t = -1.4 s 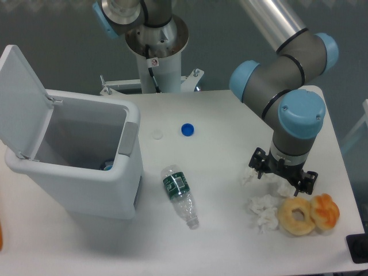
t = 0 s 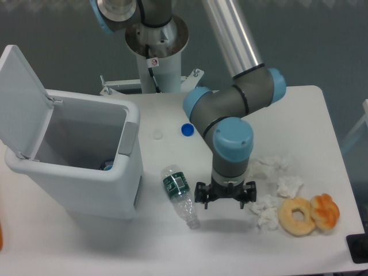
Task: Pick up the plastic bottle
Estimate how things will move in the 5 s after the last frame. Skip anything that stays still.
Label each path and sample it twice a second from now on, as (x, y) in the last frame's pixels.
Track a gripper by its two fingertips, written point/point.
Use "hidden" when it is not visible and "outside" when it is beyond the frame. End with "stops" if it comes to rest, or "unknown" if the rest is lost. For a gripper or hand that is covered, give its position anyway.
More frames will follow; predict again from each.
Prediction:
clear plastic bottle with green label: (180, 195) (180, 195) (180, 195) (179, 196) (178, 196) (178, 196) (178, 196) (178, 196) (189, 197) (204, 199) (220, 200)
gripper: (241, 205)/(208, 204) (223, 209)/(192, 215) (214, 218)/(184, 224) (207, 222)/(190, 225) (203, 225)/(195, 227) (213, 221)/(187, 230) (216, 216)/(191, 229) (213, 215)/(192, 227) (207, 219)/(198, 224) (208, 222)/(202, 226) (239, 238)/(234, 240)

